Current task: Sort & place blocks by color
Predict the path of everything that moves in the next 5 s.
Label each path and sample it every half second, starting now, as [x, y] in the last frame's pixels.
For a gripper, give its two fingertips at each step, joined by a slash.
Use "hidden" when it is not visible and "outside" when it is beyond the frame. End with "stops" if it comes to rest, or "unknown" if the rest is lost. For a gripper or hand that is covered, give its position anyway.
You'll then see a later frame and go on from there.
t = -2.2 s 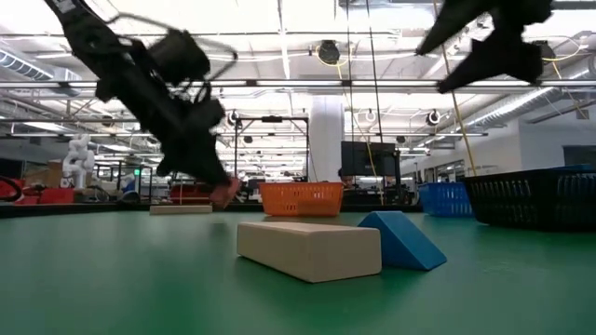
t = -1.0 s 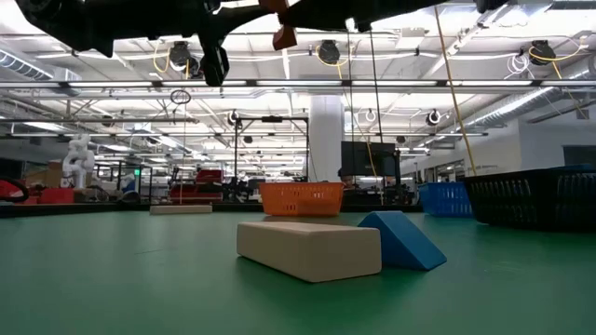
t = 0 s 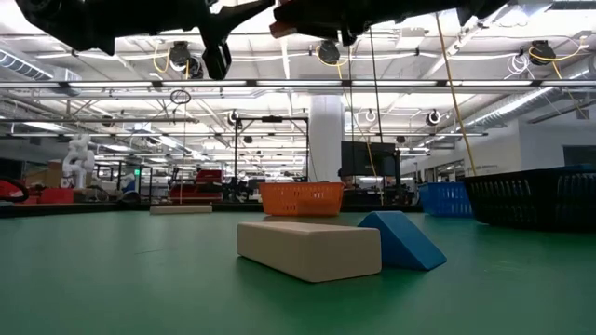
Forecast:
red arch block: [286, 14] [349, 47] [590, 39] hidden hidden hidden hidden hidden hidden hidden hidden
long flat wooden block: [181, 209] [181, 209] [181, 209] [181, 209] [181, 209] [181, 209] [185, 209] [192, 210] [196, 211] [196, 211] [209, 187]
robot's left gripper: outside [274, 37]/[269, 5] [256, 121]/[261, 100] [211, 181]/[218, 169] [185, 178]/[196, 182] [159, 195]/[173, 196] [163, 208]/[176, 209] [168, 212]/[182, 211] [185, 182]/[198, 178] [180, 203]/[192, 204] [176, 216]/[185, 217]
robot's right gripper: [276, 16]/[280, 24] [348, 53]/[351, 65] outside outside outside outside outside outside outside outside outside

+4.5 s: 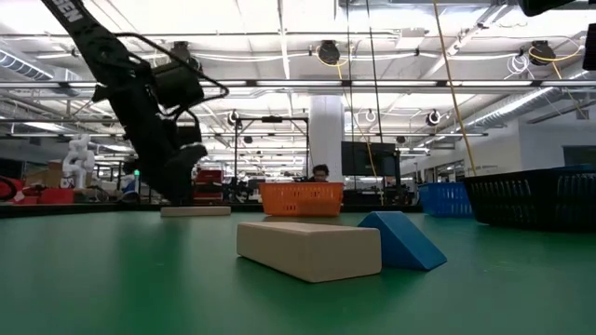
long flat wooden block: [196, 211] [209, 187] [223, 163] [242, 123] [253, 93] [249, 102] [256, 103] [272, 105] [288, 110] [299, 128] hidden
robot's left gripper: [180, 203]/[192, 204] [176, 216]/[185, 217] [191, 192]/[198, 190] [232, 124]/[235, 117] [238, 108]/[241, 99] [233, 117]/[236, 111] [240, 111]/[242, 107] [262, 113]/[265, 112] [265, 111]/[268, 111] [260, 106]/[273, 104] [253, 118]/[267, 113]
robot's right gripper: outside outside [441, 51]/[455, 79] [366, 68]/[376, 102] [315, 75]/[324, 106] [277, 62]/[285, 94] [278, 69]/[287, 99] [281, 81]/[288, 100] [286, 98]/[289, 105] [295, 117]/[297, 122] [313, 137]/[316, 140]

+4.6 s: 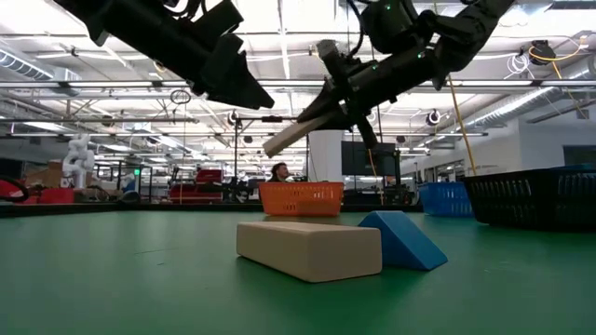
green cylinder block: hidden hidden hidden hidden hidden hidden hidden hidden hidden [133, 125] [248, 37]
robot's left gripper: [260, 106]/[273, 104] [249, 124]/[263, 118] [221, 149]/[238, 138] [111, 138]/[118, 94] outside outside outside outside outside [182, 153]/[174, 143] [280, 39]/[277, 12]
robot's right gripper: [298, 121]/[300, 125] [314, 138]/[318, 141] [319, 143]/[327, 150] [307, 127]/[316, 139] [306, 129]/[316, 142] [310, 140]/[321, 152] [313, 145]/[323, 157] [316, 151]/[327, 163] [312, 128]/[320, 143] [340, 49]/[337, 74] outside/[326, 18]

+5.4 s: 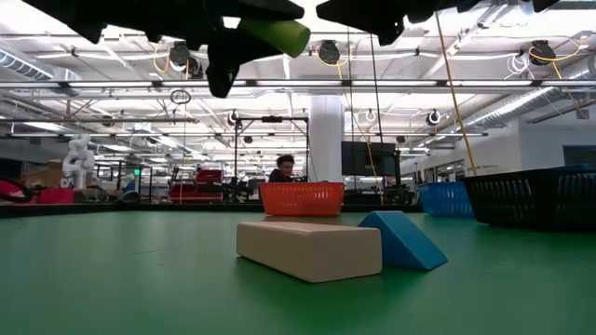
green cylinder block: [273, 30] hidden hidden hidden hidden hidden hidden hidden hidden hidden [347, 26]
robot's left gripper: [300, 40]/[301, 17] [310, 11]/outside [310, 6]/outside outside outside outside outside outside outside outside outside
robot's right gripper: outside/[319, 12] outside outside outside outside outside outside outside outside outside [342, 29]/[348, 30]

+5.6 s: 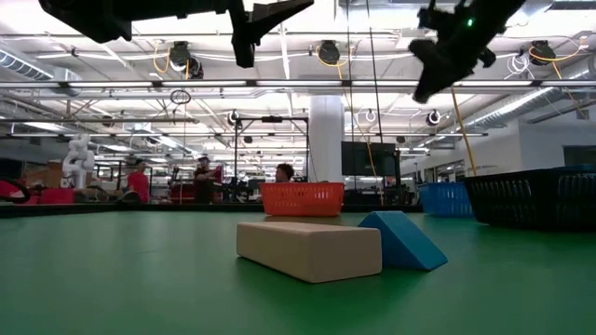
robot's left gripper: outside [312, 9]/outside [311, 23]/outside [205, 70]/outside outside outside outside outside [65, 113]/[75, 90] outside outside
robot's right gripper: [418, 95]/[425, 94] [441, 160]/[450, 158] [439, 172]/[456, 172] [412, 143]/[430, 150] [378, 35]/[383, 58] outside/[393, 28] outside/[413, 21] outside/[413, 21] outside/[413, 20] outside outside

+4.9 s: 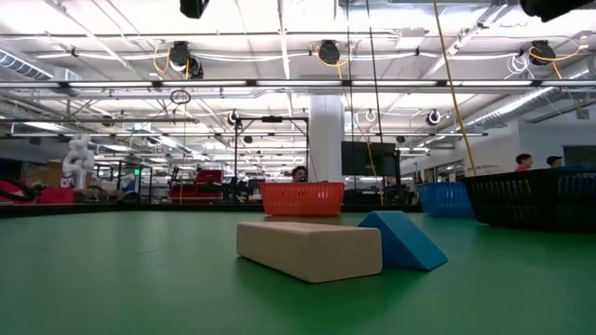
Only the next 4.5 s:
robot's left gripper: outside outside outside outside outside outside [275, 6]/outside [273, 10]/outside [273, 11]/outside [246, 67]/[264, 19]
robot's right gripper: outside outside outside outside outside outside [361, 22]/[371, 8] [399, 25]/[408, 29] [462, 77]/[462, 96] [527, 166]/[538, 177]

